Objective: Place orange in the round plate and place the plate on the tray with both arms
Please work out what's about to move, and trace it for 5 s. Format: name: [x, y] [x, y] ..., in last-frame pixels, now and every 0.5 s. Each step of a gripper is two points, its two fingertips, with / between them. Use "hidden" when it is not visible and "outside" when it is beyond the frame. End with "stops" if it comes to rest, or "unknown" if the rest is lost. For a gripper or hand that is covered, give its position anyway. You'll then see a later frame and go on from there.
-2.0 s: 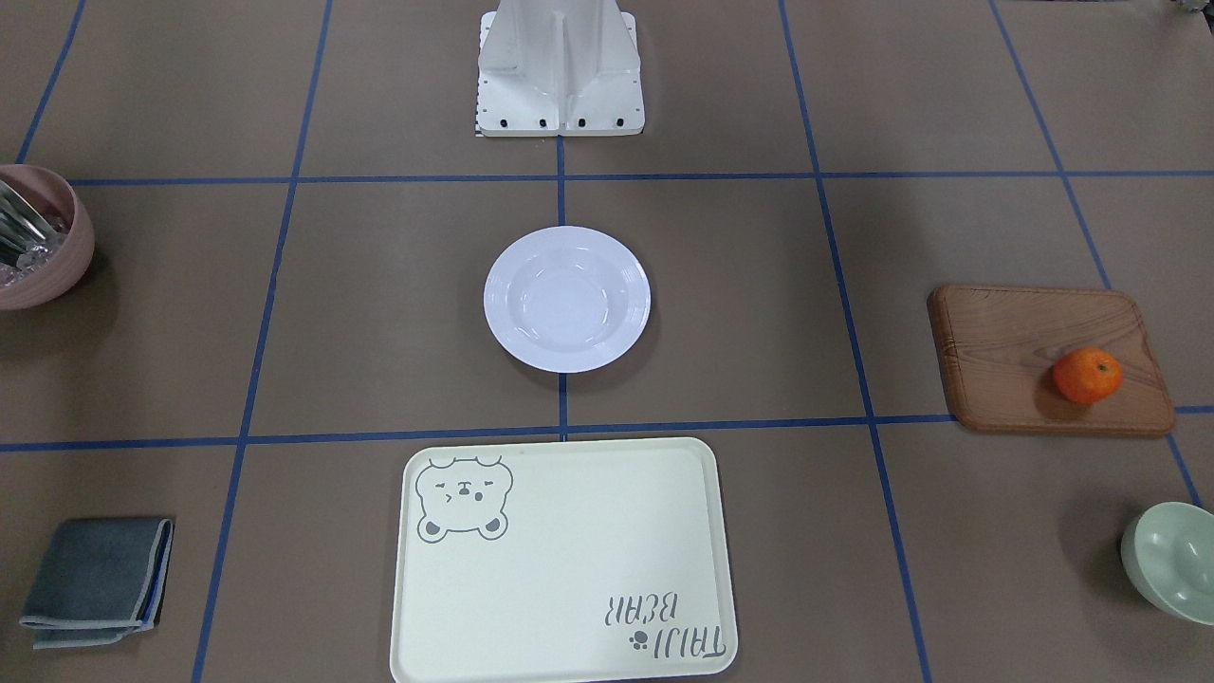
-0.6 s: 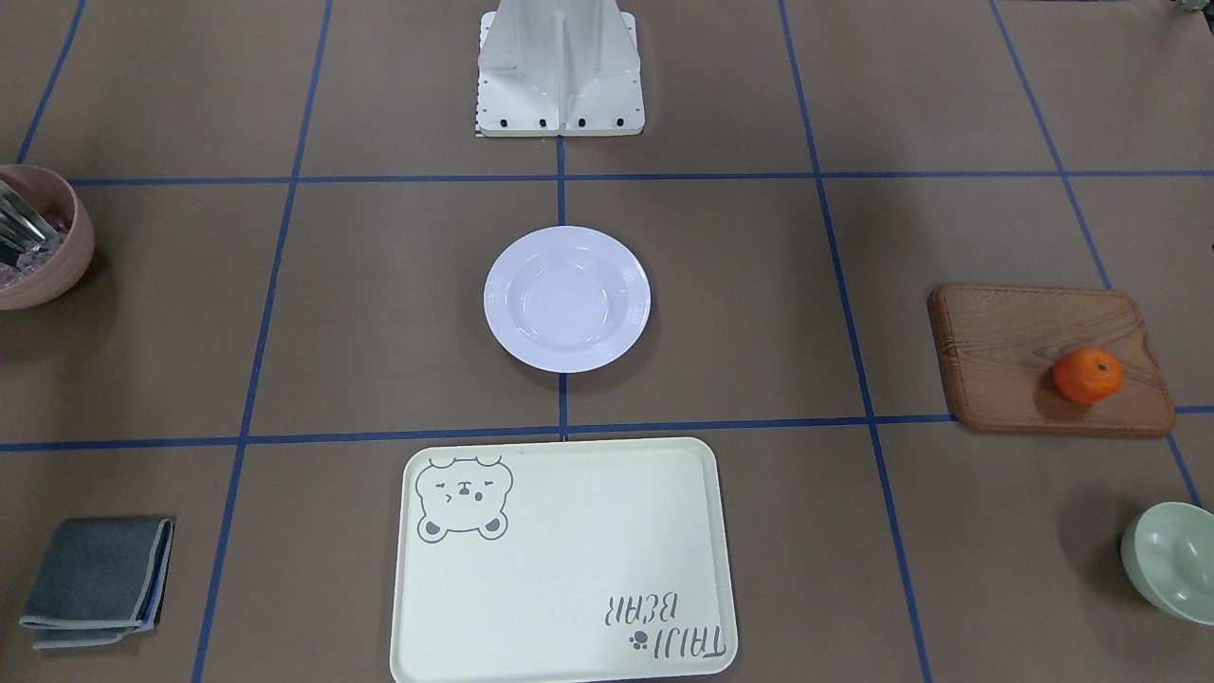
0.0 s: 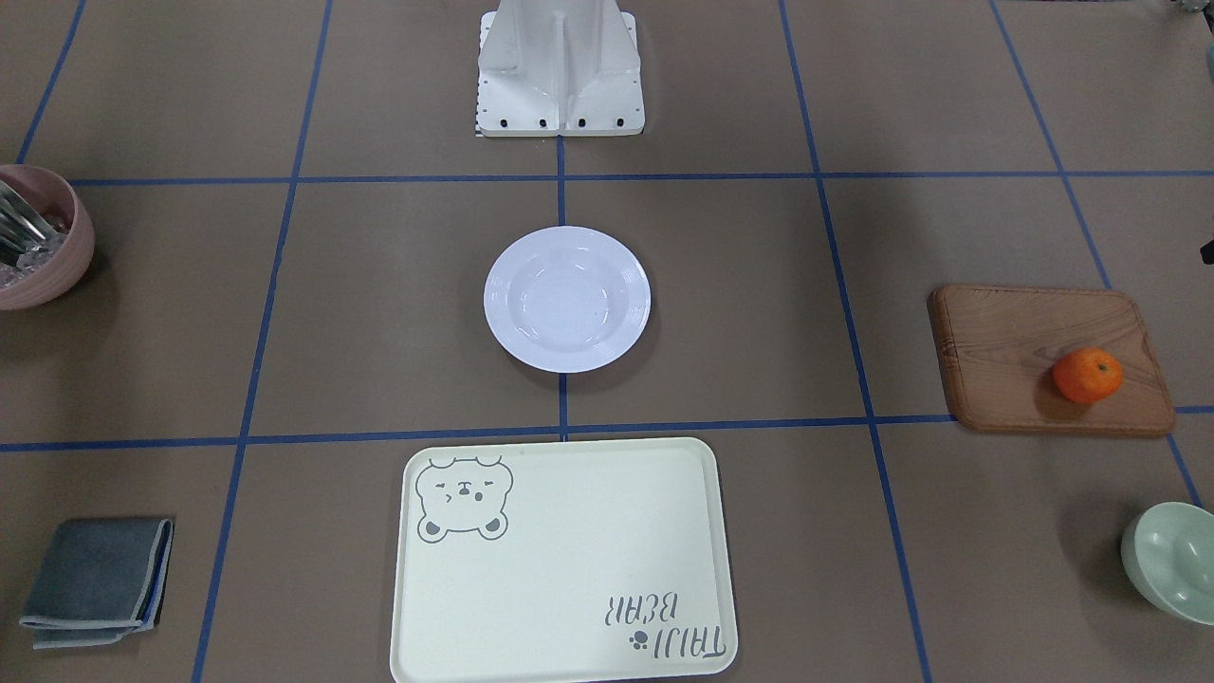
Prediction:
orange: [1087, 376] [1087, 376] [1087, 376] [1087, 376] [1087, 376] [1087, 376] [1086, 376] [1065, 373] [990, 365] [915, 357] [760, 332]
robot's left gripper: outside/[1205, 261] [1197, 327]/[1121, 311] [1166, 370]/[1093, 350] [1142, 385]/[1073, 363] [1124, 387]/[1057, 366] [1122, 390]/[1056, 370] [1112, 390]/[1050, 372] [1106, 389]/[1052, 373] [1073, 383]/[1023, 369] [961, 370]/[911, 360] [766, 336]/[716, 331]

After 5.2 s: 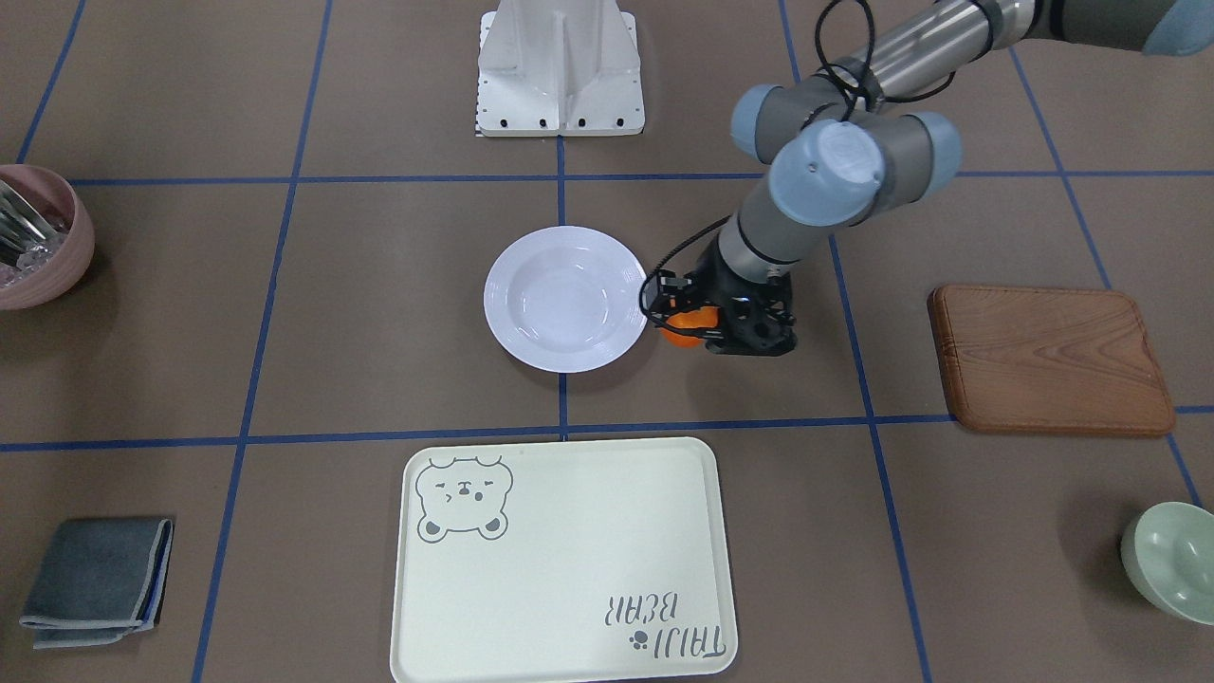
orange: [689, 321] [649, 311] [609, 302] [569, 293] stops
robot's left gripper: [710, 323]/[658, 320] [611, 302]/[560, 300] [597, 295]/[547, 294] [595, 293]/[545, 292] [603, 293]/[540, 292] [643, 300]/[578, 297] [750, 304]/[685, 296] [788, 304]/[724, 294] [791, 305]/[726, 296] stops
robot's right gripper: outside outside outside outside outside [129, 330]/[53, 351] [326, 304]/[266, 320] [415, 289]/[366, 308] [452, 285]/[412, 304] [479, 278]/[448, 298] [498, 266]/[469, 286]

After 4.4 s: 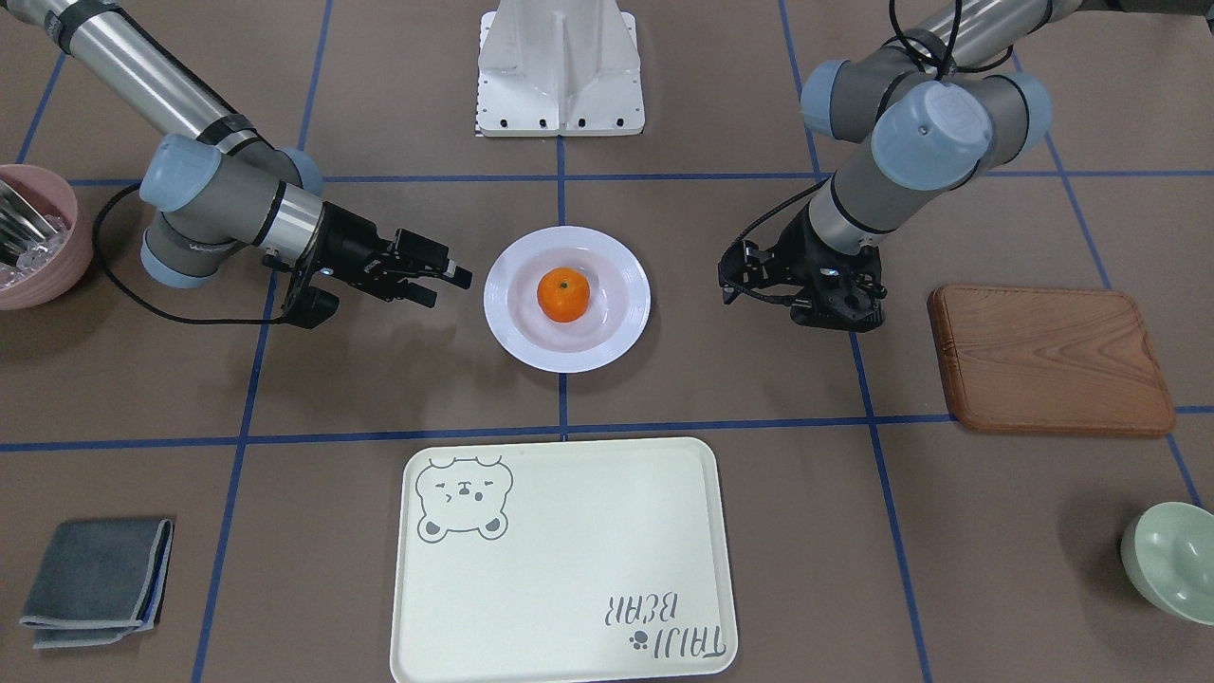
orange: [563, 294] [563, 294] [563, 294] [563, 294] [575, 295] [588, 297] [599, 310] [606, 341] [605, 391] [592, 466] [578, 542]
white round plate: [567, 298] [567, 298] [567, 298] [567, 298] [577, 299] [589, 301] [594, 310] [589, 331] [583, 374] [574, 445] [566, 516]
robot's left gripper: [793, 306]/[728, 297] [798, 308]/[733, 300] [800, 309]/[734, 301] [802, 309]/[737, 301] [804, 308]/[739, 300] [805, 308]/[739, 299] [805, 308]/[740, 300] [805, 307]/[739, 298] [809, 305]/[743, 296] [820, 297]/[754, 288] [825, 294]/[759, 285]
robot's right gripper: [470, 282]/[437, 301] [495, 268]/[465, 288] [512, 265]/[481, 285] [528, 265]/[499, 284] [538, 270]/[520, 281] [537, 274]/[535, 275] [544, 270]/[543, 271] [539, 277]/[538, 278] [518, 326]/[518, 327] [538, 402]/[538, 403] [543, 448]/[542, 447]

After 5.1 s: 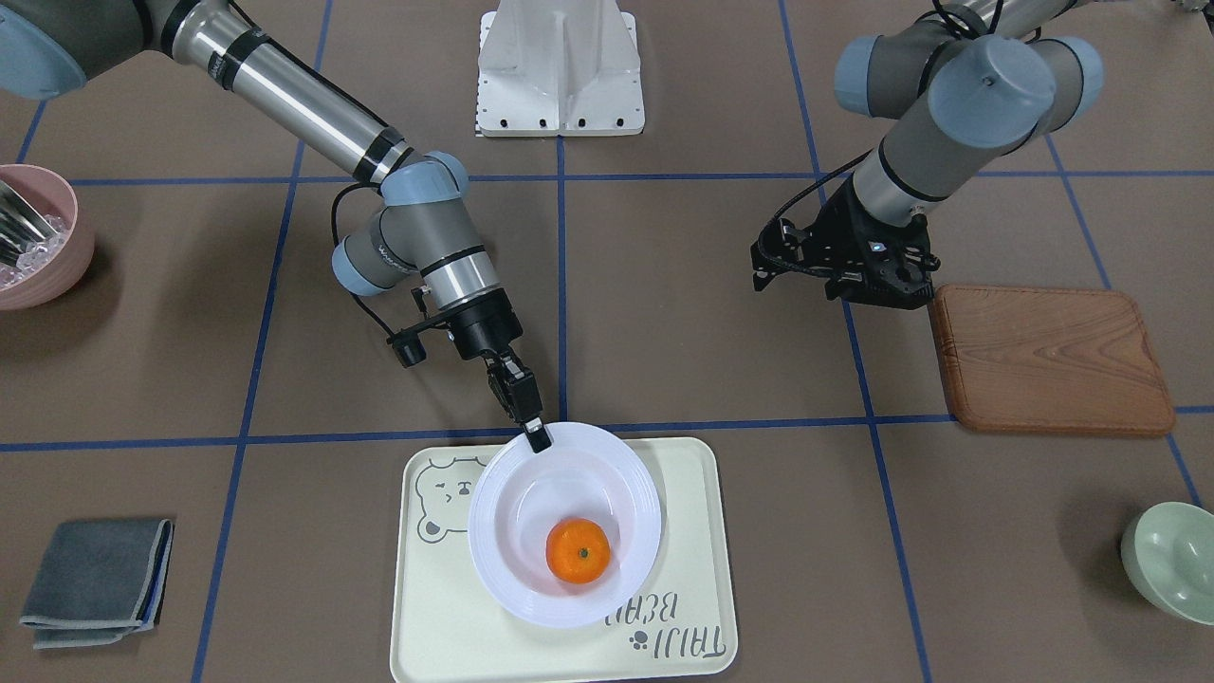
robot's left gripper: [825, 294]/[759, 284] [825, 293]/[759, 284] [825, 293]/[759, 284] [824, 294]/[758, 285] [830, 298]/[764, 290] [897, 316]/[829, 304] [1056, 338]/[980, 319] outside/[1139, 313] outside/[1197, 290] outside/[1210, 279] outside
robot's right gripper: [544, 451]/[543, 450] [548, 465]/[547, 464] [545, 448]/[533, 441] [520, 372]/[504, 373] [418, 354]/[389, 360] [200, 374]/[153, 387] [41, 382]/outside outside outside outside outside

